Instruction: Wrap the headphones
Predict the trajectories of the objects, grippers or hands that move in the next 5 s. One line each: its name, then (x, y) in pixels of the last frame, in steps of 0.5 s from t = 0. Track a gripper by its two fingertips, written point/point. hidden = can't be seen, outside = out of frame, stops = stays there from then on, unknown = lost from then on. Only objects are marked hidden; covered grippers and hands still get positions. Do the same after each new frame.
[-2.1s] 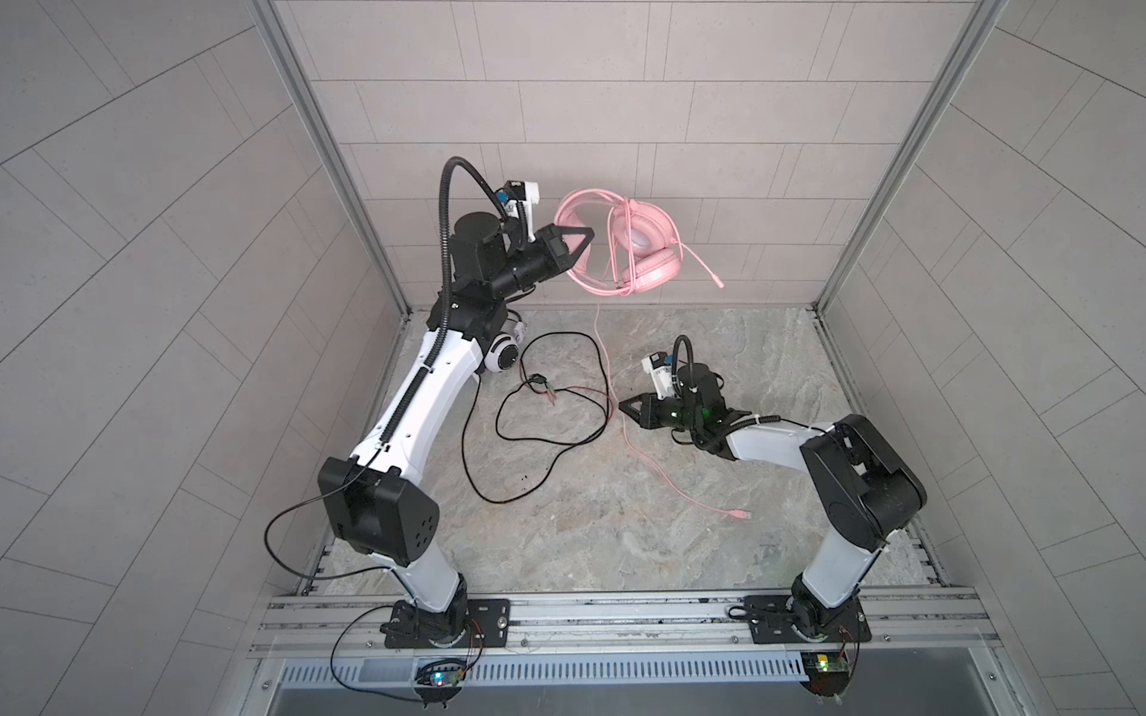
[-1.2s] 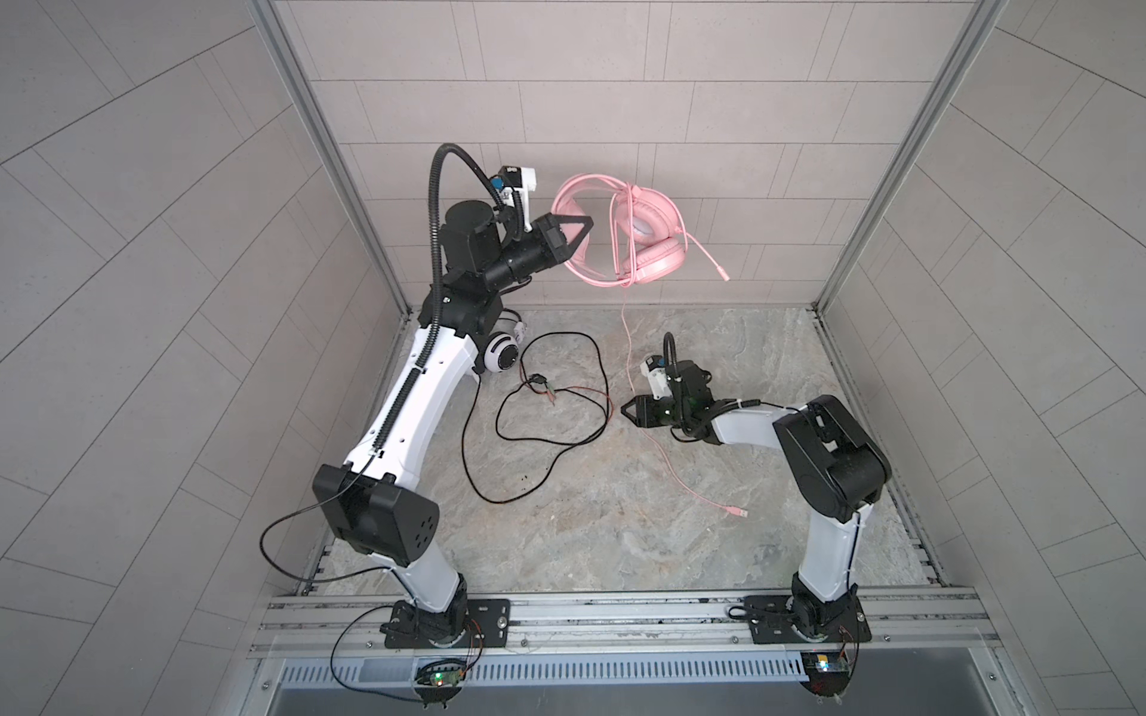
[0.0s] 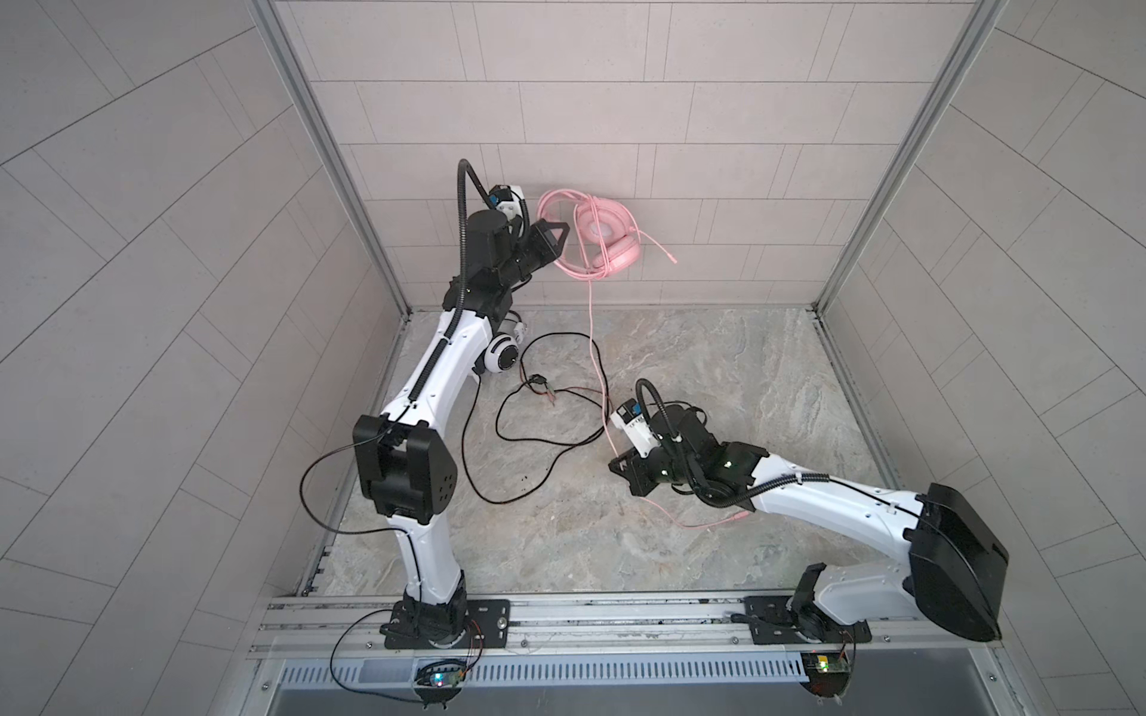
pink headphones: (596, 236) (598, 252) (595, 283) (593, 306) (603, 342) (623, 366) (628, 361) (642, 350) (658, 330) (670, 302) (659, 280)
left gripper: (569, 226)/(568, 233) (569, 240)/(566, 247) (564, 265)/(562, 274) (558, 284)/(557, 293) (573, 317)/(570, 325) (598, 334)/(593, 341) (614, 330)/(610, 337) (630, 320)/(627, 327) (639, 301)/(637, 308) (642, 276)/(641, 283) (631, 259)/(629, 266)
right gripper: (609, 464)/(611, 469) (636, 458)/(638, 464) (687, 413)/(686, 418) (732, 372)/(730, 377) (736, 320)/(735, 325) (717, 282)/(717, 287) (674, 299)/(674, 304) (653, 314)/(653, 320) (634, 327)/(634, 333) (610, 344)/(610, 350) (597, 365)/(597, 370)

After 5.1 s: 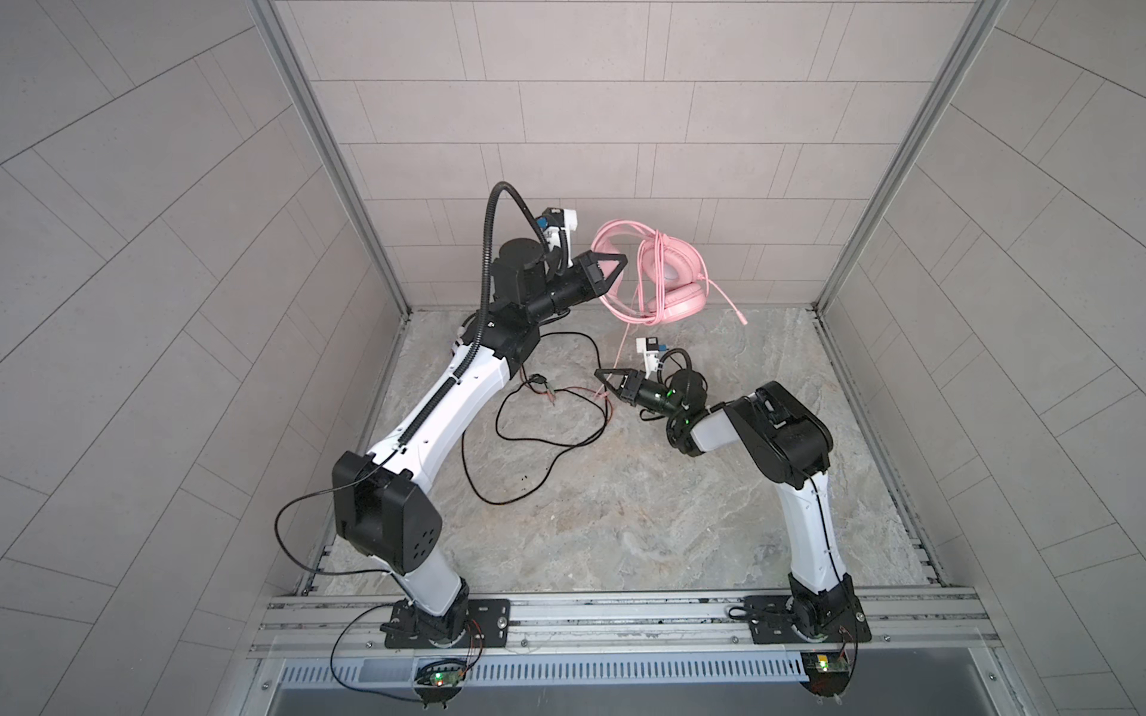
pink headphones: (654, 276) (637, 276) (630, 294) (637, 322) (645, 333) (649, 337) (651, 345) (655, 353) (662, 361) (666, 369) (670, 369)
left gripper: (627, 256)/(625, 263) (613, 257)/(611, 264) (598, 277)/(597, 284) (598, 306)/(596, 313) (611, 320)/(610, 327) (619, 326)/(617, 333) (620, 333)/(618, 340) (624, 339)/(622, 346) (633, 344)/(631, 351) (642, 348)/(640, 355) (646, 344)/(645, 351)
right gripper: (595, 371)/(595, 376) (596, 387)/(596, 393) (615, 393)/(615, 398) (647, 377)/(648, 382) (670, 363)/(672, 368) (680, 350)/(682, 356) (686, 334)/(687, 340) (687, 315)/(687, 322) (683, 314)/(683, 320) (685, 319)/(685, 325) (688, 328)/(688, 333)

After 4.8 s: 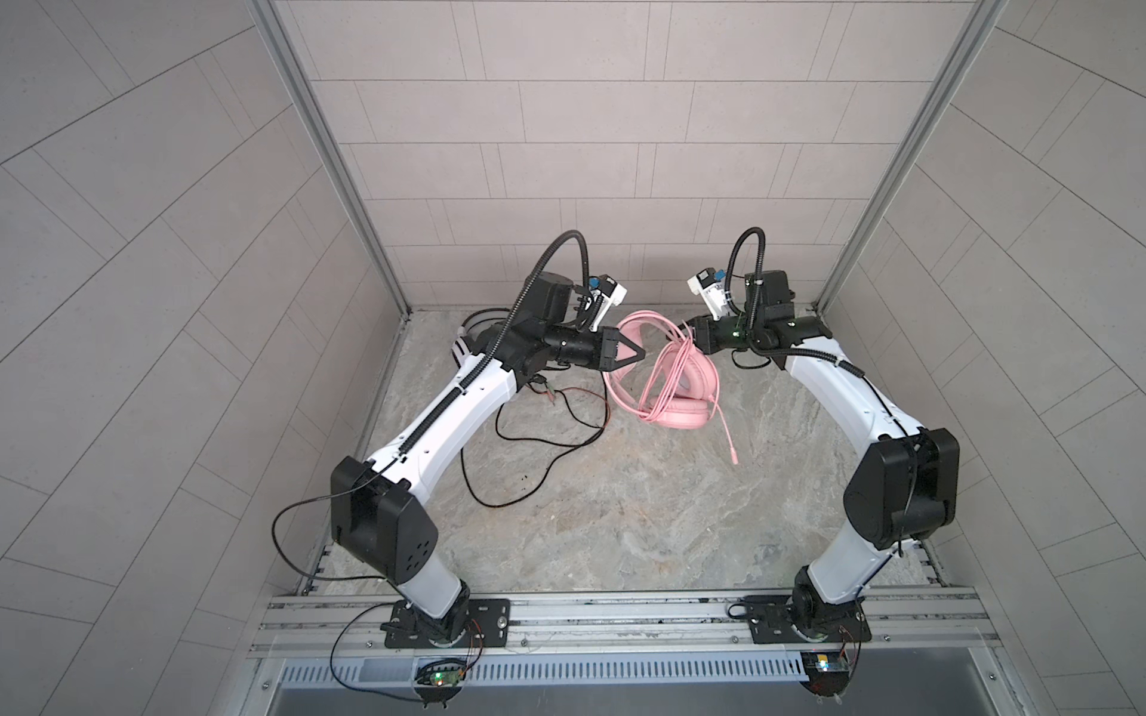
pink headphones: (668, 374) (664, 354) (656, 329) (645, 308) (641, 322) (671, 351) (709, 354) (736, 345) (729, 352) stops
left gripper: (646, 351)/(645, 358) (638, 330)/(636, 337) (625, 306)/(623, 314) (612, 290)/(611, 297) (609, 304)/(607, 311) (647, 335)/(645, 342) (689, 338)/(688, 345) (711, 338)/(709, 345) (700, 340)/(705, 356) (678, 331)/(684, 356) (627, 330)/(635, 357)
right gripper: (686, 322)/(686, 328) (694, 325)/(694, 332) (697, 335)/(698, 345) (700, 345)/(702, 353) (731, 335)/(732, 344) (741, 353)/(742, 360) (745, 371)/(747, 378) (750, 369)/(752, 376) (750, 368)/(752, 375) (746, 373)/(748, 381) (739, 367)/(741, 374)

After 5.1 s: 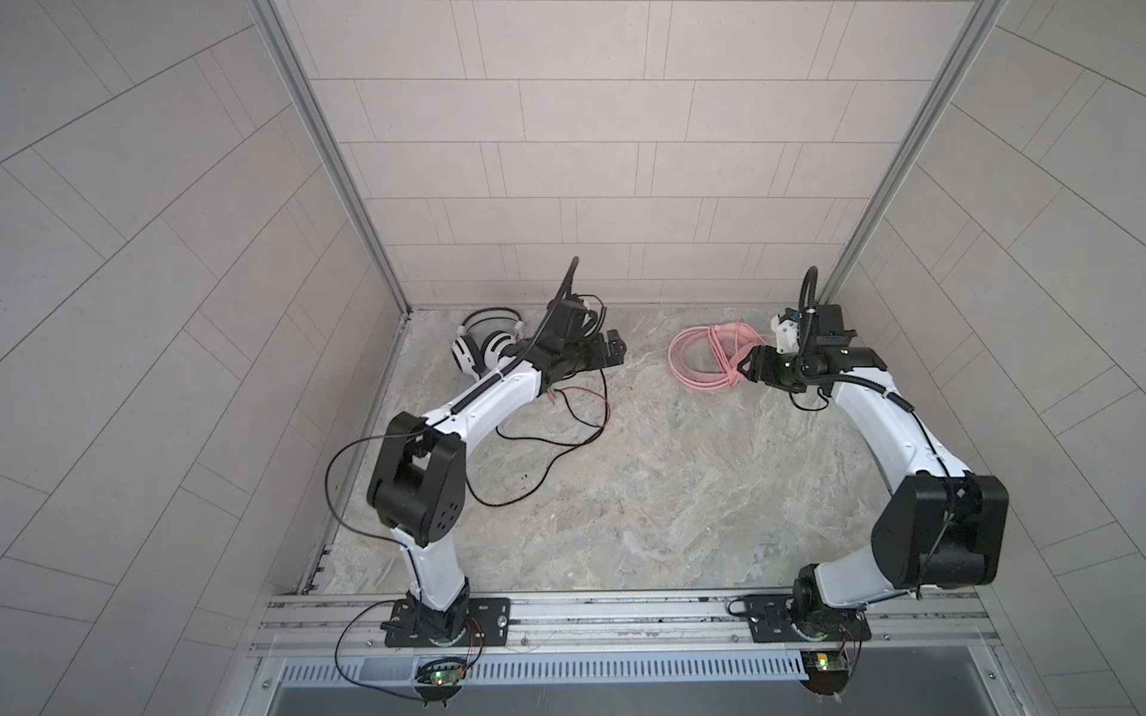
left gripper: (616, 331)/(625, 358) (571, 335)/(584, 362) (543, 337)/(557, 362) (530, 342)/(546, 367) (527, 343)/(543, 367) (513, 341)/(529, 364) (464, 308)/(482, 337) (460, 281)/(475, 304) (465, 295)/(478, 319) (469, 317)/(480, 335) (482, 328)/(487, 337)
right gripper: (738, 365)/(740, 372) (727, 333)/(732, 340) (723, 331)/(731, 338) (713, 329)/(720, 337) (708, 330)/(715, 338) (702, 332)/(709, 339) (711, 324)/(718, 331) (693, 370)/(698, 378) (671, 379)/(675, 388) (680, 388)/(684, 396) (677, 392)/(681, 399)

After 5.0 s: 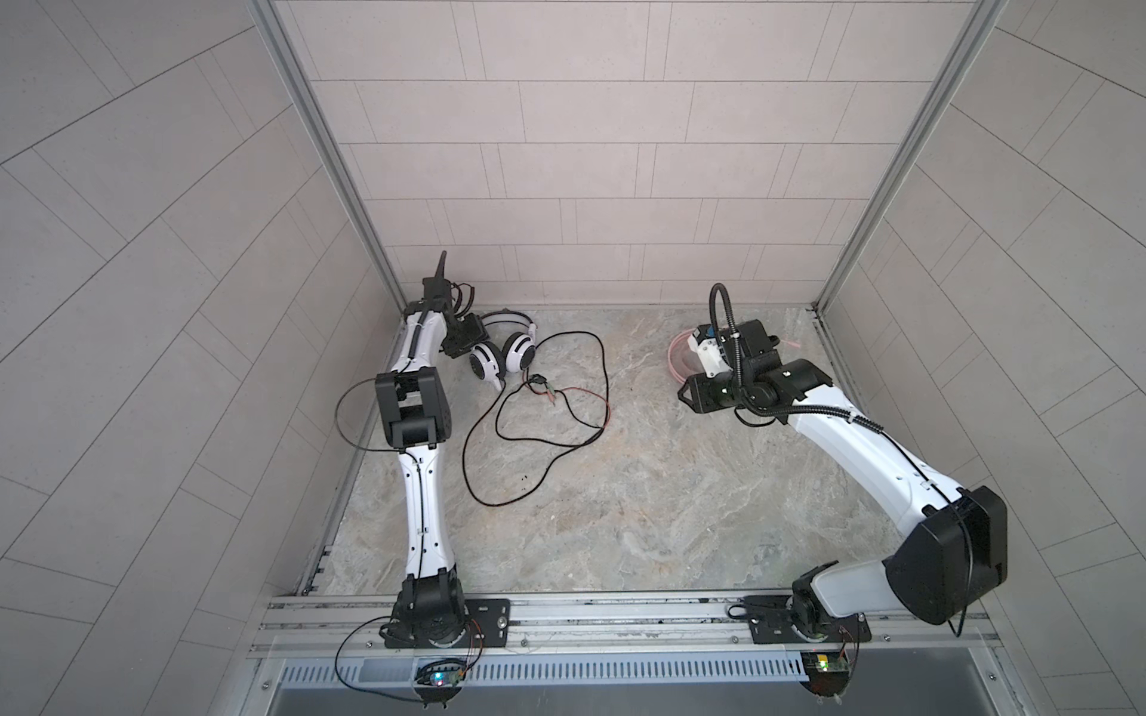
white and black headphones: (503, 349) (525, 356) (544, 365) (552, 378) (569, 380) (582, 394) (596, 408) (598, 412) (594, 403) (565, 369) (547, 330)
left gripper: (482, 328)/(487, 337) (501, 338)/(504, 345) (517, 349)/(519, 357) (523, 363)/(525, 372) (534, 354)/(538, 373) (555, 352)/(552, 374) (577, 351)/(566, 376) (567, 379)/(550, 391) (545, 381)/(535, 389) (514, 361)/(510, 369) (495, 332)/(493, 341)
right gripper: (677, 392)/(680, 399) (626, 382)/(630, 390) (582, 368)/(586, 377) (571, 344)/(575, 355) (586, 353)/(591, 365) (596, 365)/(603, 374) (607, 378)/(614, 383) (603, 378)/(610, 383) (599, 367)/(607, 375) (620, 362)/(626, 371) (617, 390)/(620, 399)

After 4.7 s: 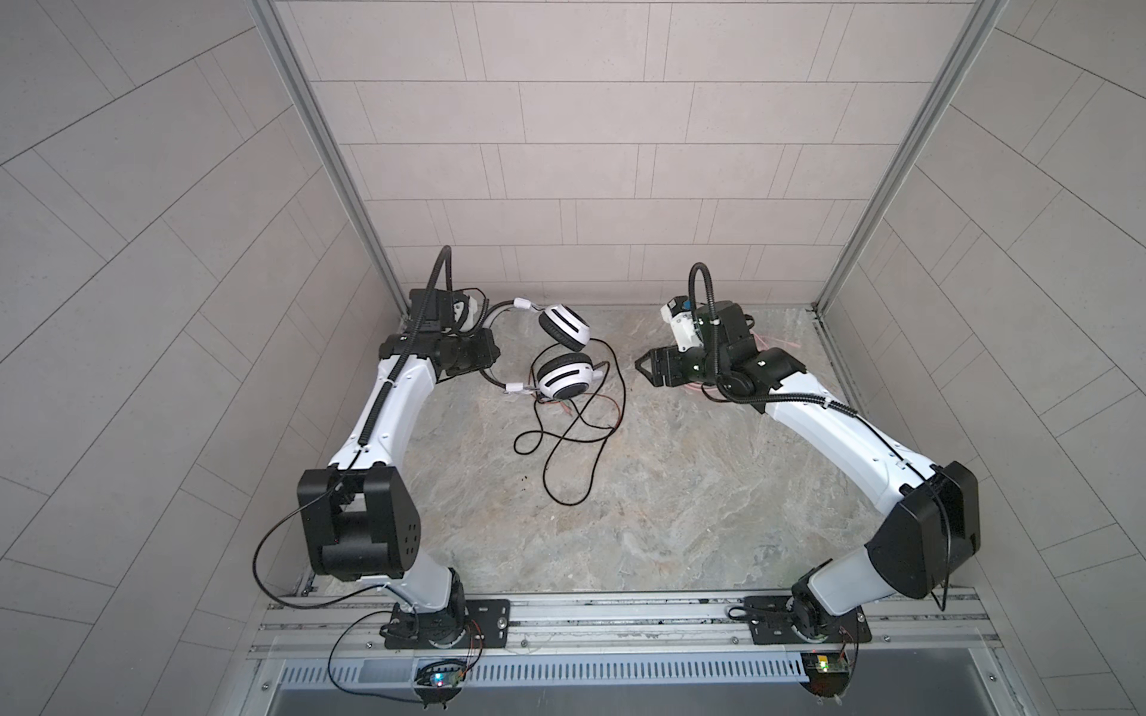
white and black headphones: (548, 349) (546, 313) (544, 274) (535, 256) (526, 254) (544, 280) (571, 315) (583, 339) (588, 343) (595, 355) (595, 360)
left gripper: (498, 349)/(496, 358) (492, 317)/(491, 326) (494, 286)/(492, 294) (489, 281)/(487, 288) (478, 281)/(476, 288) (491, 294)/(489, 302) (518, 315)/(516, 324) (534, 334)/(532, 342) (543, 337)/(541, 345) (554, 347)/(552, 354) (551, 351)/(549, 359)
right gripper: (634, 362)/(638, 371) (602, 415)/(605, 424) (550, 440)/(553, 449) (548, 453)/(550, 458) (577, 442)/(578, 447) (604, 428)/(606, 433) (628, 400)/(629, 406) (644, 372)/(646, 378) (643, 345)/(645, 351) (639, 321)/(641, 326) (634, 314)/(636, 319)

